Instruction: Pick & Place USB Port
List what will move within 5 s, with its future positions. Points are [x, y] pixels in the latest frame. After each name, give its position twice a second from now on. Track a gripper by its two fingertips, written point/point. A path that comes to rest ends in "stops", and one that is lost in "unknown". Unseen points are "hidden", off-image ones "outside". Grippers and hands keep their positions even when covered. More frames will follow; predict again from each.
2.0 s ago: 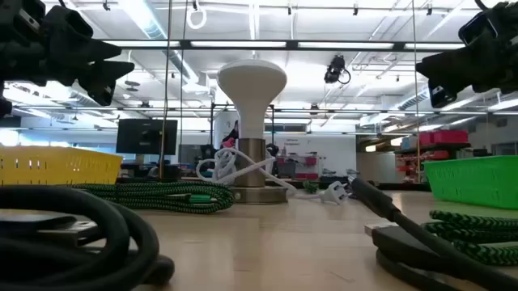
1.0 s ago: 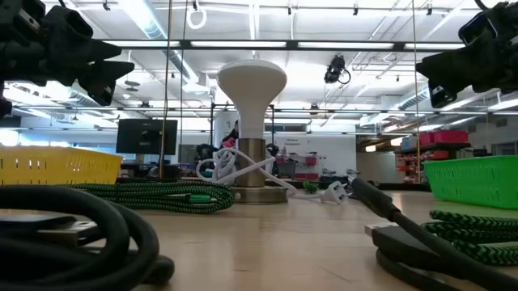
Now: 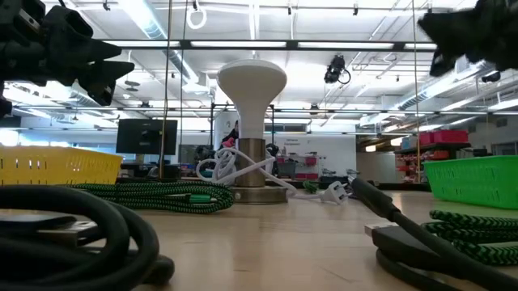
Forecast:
black USB adapter cable: [340, 182] [340, 182] [340, 182] [340, 182] [340, 182] [340, 182] [340, 182] [333, 159] [323, 131] [314, 103] [290, 34]
robot's left gripper: [132, 67]/[119, 53] [137, 57]/[126, 42] [144, 61]/[139, 49] [142, 49]/[136, 35] [141, 57]/[134, 43] [142, 59]/[134, 45] [142, 59]/[134, 45] [142, 63]/[135, 49] [143, 63]/[137, 50] [140, 41]/[133, 26] [137, 14]/outside
robot's right gripper: [427, 11]/[421, 17] [421, 6]/[418, 12] [402, 20]/[402, 24] [348, 103]/[351, 102] [352, 149]/[354, 149] [353, 175]/[355, 173] [347, 175]/[356, 170] [342, 192]/[349, 185] [344, 189]/[344, 189] [298, 113]/[299, 113] outside

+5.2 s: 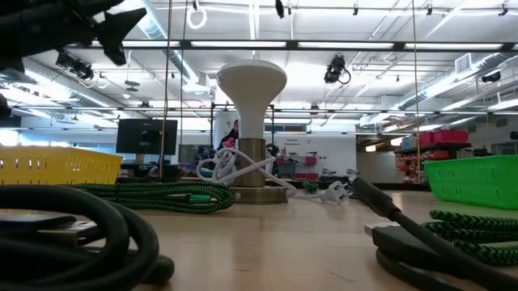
black USB adapter cable: [279, 2] [317, 6] [355, 11] [433, 71] [487, 127] [487, 178] [481, 192] stops
robot's left gripper: [147, 9]/outside outside outside outside outside stops
robot's right gripper: outside outside outside [397, 85]/[398, 85] [472, 130]/[473, 130] [478, 148]/[483, 146] [454, 144]/[471, 139] [376, 120]/[392, 118] [295, 137]/[309, 141] [294, 169]/[311, 173] [298, 179]/[315, 182]

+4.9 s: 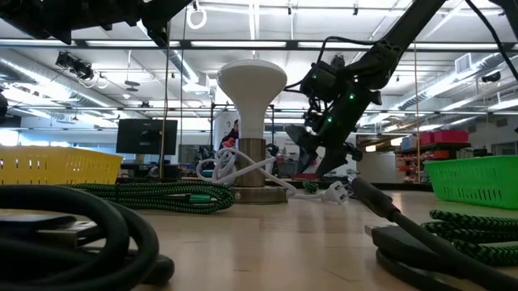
green braided cable: [311, 187] [314, 186] [297, 124] [268, 18] [258, 5] [253, 9] [248, 13] [206, 29] [110, 70] [72, 112] [66, 130]
robot's left gripper: outside outside outside outside outside outside outside outside [137, 57]/[137, 55] [98, 118]/[99, 117] [85, 142]/[87, 140]
robot's right gripper: [297, 174]/[315, 178] [305, 191]/[312, 192] [284, 119]/[285, 119] [259, 4]/[259, 5] outside outside outside outside [253, 6]/[257, 15] [254, 11]/[258, 18] [256, 21]/[260, 28]

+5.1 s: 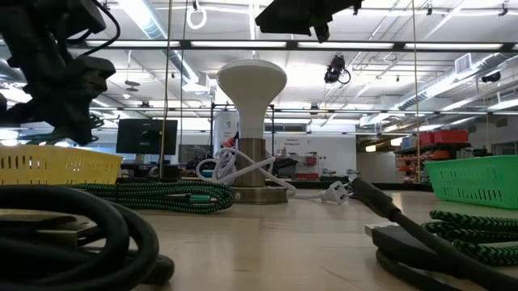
green braided cable: [65, 134] [70, 148] [73, 150] [79, 154] [86, 158] [91, 161] stops
robot's left gripper: [85, 144]/[88, 142] [82, 147]/[92, 141] [84, 147]/[97, 139] [94, 143]/[110, 129] [90, 143]/[106, 129] [116, 127]/[128, 115] [163, 130]/[167, 129] [196, 155]/[191, 159] [204, 185]/[195, 190] [194, 188]/[193, 188] [157, 138]/[157, 137]
robot's right gripper: [256, 22]/[260, 28] [256, 23]/[260, 29] [257, 28]/[261, 34] [258, 33]/[262, 38] [258, 34]/[263, 39] [258, 36]/[263, 41] [258, 34]/[262, 40] [257, 34]/[262, 40] [258, 36]/[263, 42] [260, 40]/[265, 46] [261, 43]/[266, 48]

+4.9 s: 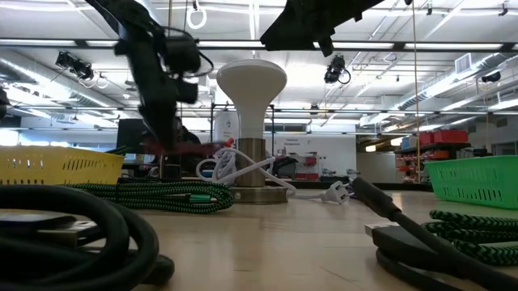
red braided cable: [181, 149] [109, 101] [70, 107] [51, 141] [69, 155] stops
black USB adapter cable: [144, 182] [144, 182] [144, 182] [144, 182] [144, 182] [144, 182] [144, 182] [144, 182] [144, 182] [146, 177] [151, 166]
robot's left gripper: [171, 150]/[171, 149] [94, 101]/[95, 100] [58, 110]/[61, 108] [35, 145]/[38, 144] [34, 152]/[51, 144] [98, 87]/[102, 86] [123, 100]/[125, 103] [121, 153]/[117, 157] [146, 165]/[143, 169] [144, 184]/[143, 186] [150, 173]/[150, 174]
robot's right gripper: [260, 42]/[265, 48] [261, 44]/[266, 49] [261, 45]/[266, 50] [262, 49]/[267, 54] [263, 52]/[268, 57] [263, 52]/[268, 57] [260, 43]/[265, 49] [257, 40]/[262, 46] stops

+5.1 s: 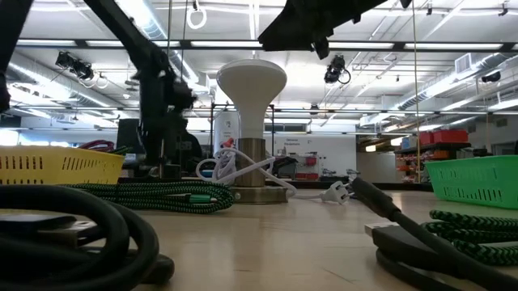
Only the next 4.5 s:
black USB adapter cable: [152, 163] [166, 56] [196, 8] [236, 4] [262, 7] [291, 16] [390, 49] [466, 107] [487, 137] [489, 155]
robot's left gripper: [154, 164]/[154, 164] [189, 36]/[188, 34] outside outside outside outside [213, 12]/[209, 3] [208, 25]/[204, 17] [206, 29]/[201, 22] [206, 35]/[204, 30]
robot's right gripper: [258, 41]/[263, 48] [253, 26]/[258, 34] outside outside/[244, 2] outside [276, 19]/[276, 20] [379, 69]/[380, 70] [457, 124]/[458, 125] [490, 160]/[493, 161] [474, 156]/[501, 159]

